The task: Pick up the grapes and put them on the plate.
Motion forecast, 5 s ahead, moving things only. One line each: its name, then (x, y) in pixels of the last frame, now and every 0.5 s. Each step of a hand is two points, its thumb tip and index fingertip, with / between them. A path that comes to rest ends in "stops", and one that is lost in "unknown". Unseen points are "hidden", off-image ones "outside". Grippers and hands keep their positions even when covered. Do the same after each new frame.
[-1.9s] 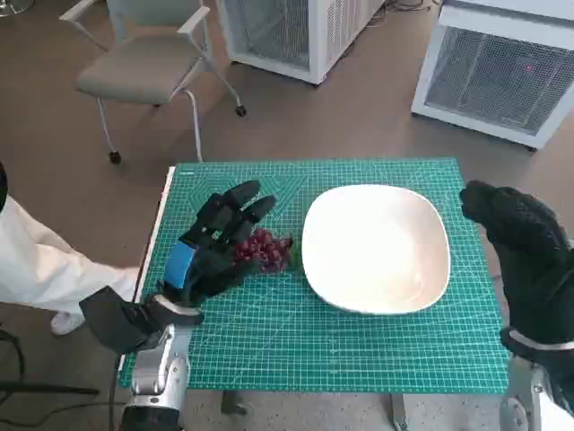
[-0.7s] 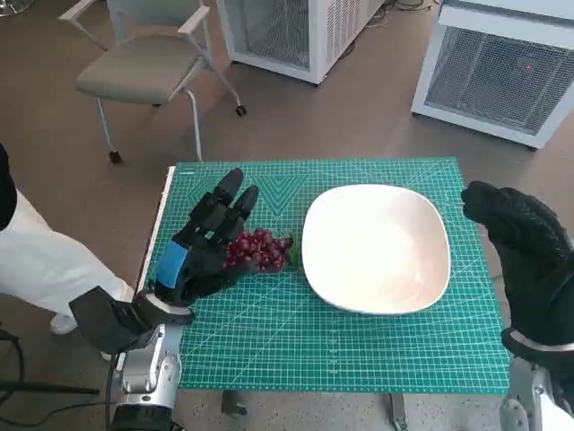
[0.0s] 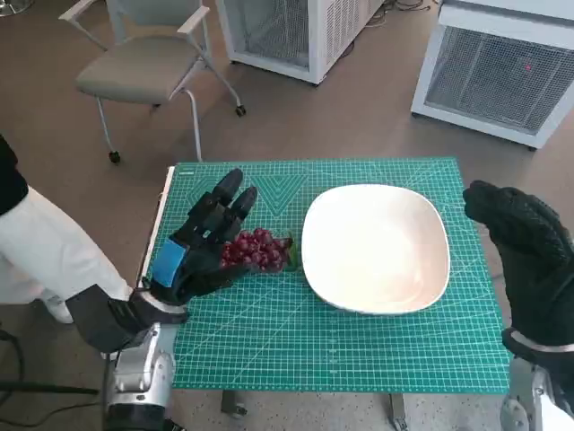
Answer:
left robot hand: (249, 268)/(254, 189) (250, 267)/(247, 180) (250, 262)/(263, 184) (251, 264)/(274, 202) (250, 266)/(276, 212) (248, 265)/(271, 218) (248, 265)/(268, 223) (251, 264)/(270, 229) (254, 265)/(272, 233) stops
human hand on the right: outside (53, 163)/(65, 162) (13, 88)/(22, 87) outside (4, 107)/(11, 110) (18, 91)/(29, 96) (30, 76)/(42, 83) (33, 72)/(44, 78) (42, 74)/(52, 80) (59, 71)/(69, 77) (83, 70)/(92, 77)

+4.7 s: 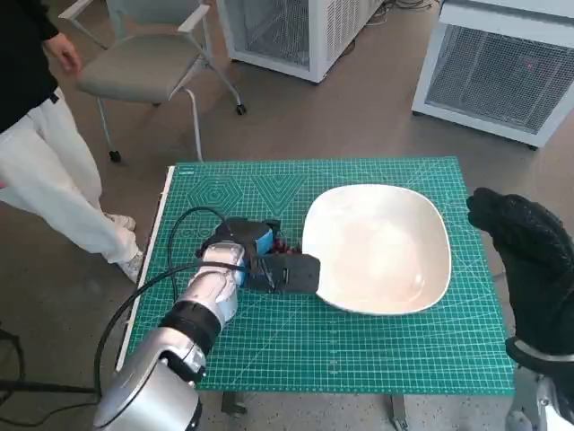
bunch of red grapes: (257, 258) (256, 258) (256, 259) (252, 257) (249, 255) (248, 239) (252, 214) (255, 206) (267, 206) (316, 212) (354, 218)
left robot hand: (257, 267)/(275, 233) (257, 267)/(275, 235) (257, 267)/(274, 236) (253, 264)/(271, 236) (250, 262)/(267, 235) (248, 247)/(265, 217) (249, 223)/(269, 188) (250, 216)/(272, 178) (261, 217)/(282, 177) (305, 218)/(333, 178) (341, 220)/(373, 181)
human hand on the left: outside outside outside outside (34, 145)/(36, 153) (44, 135)/(48, 141) (53, 128)/(57, 135) (54, 128)/(58, 134) (56, 127)/(60, 134) (59, 126)/(63, 133) (60, 127)/(64, 134)
human hand on the right: (68, 68)/(77, 75) (94, 72)/(103, 79) (119, 75)/(128, 84) (150, 71)/(158, 80) (180, 67)/(187, 76) (188, 66)/(195, 75) (197, 64)/(202, 73) (200, 67)/(206, 76) stops

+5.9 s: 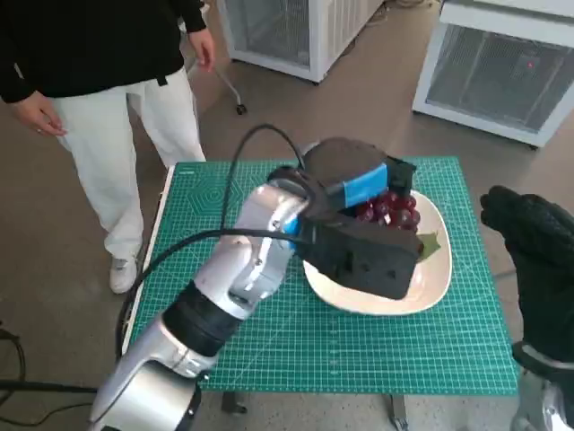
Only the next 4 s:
bunch of red grapes: (384, 223) (391, 228) (379, 251) stops
left robot hand: (371, 222)/(404, 189) (380, 219)/(421, 184) (373, 211)/(433, 155) (366, 204)/(407, 126) (323, 193)/(333, 108) (271, 198)/(273, 121) (244, 214)/(247, 141) (238, 227)/(241, 153) (237, 236)/(241, 162)
human hand on the left: (61, 127)/(65, 134) (61, 127)/(65, 135) (59, 128)/(62, 135) (52, 130)/(55, 137) (43, 131)/(46, 138) (18, 141)/(19, 148) outside outside outside
human hand on the right: (202, 63)/(209, 72) (202, 65)/(209, 73) (200, 65)/(207, 75) (195, 67)/(202, 76) (191, 74)/(198, 83) (181, 90)/(188, 99) (154, 120)/(164, 129) (106, 149)/(117, 159) (59, 170)/(70, 181)

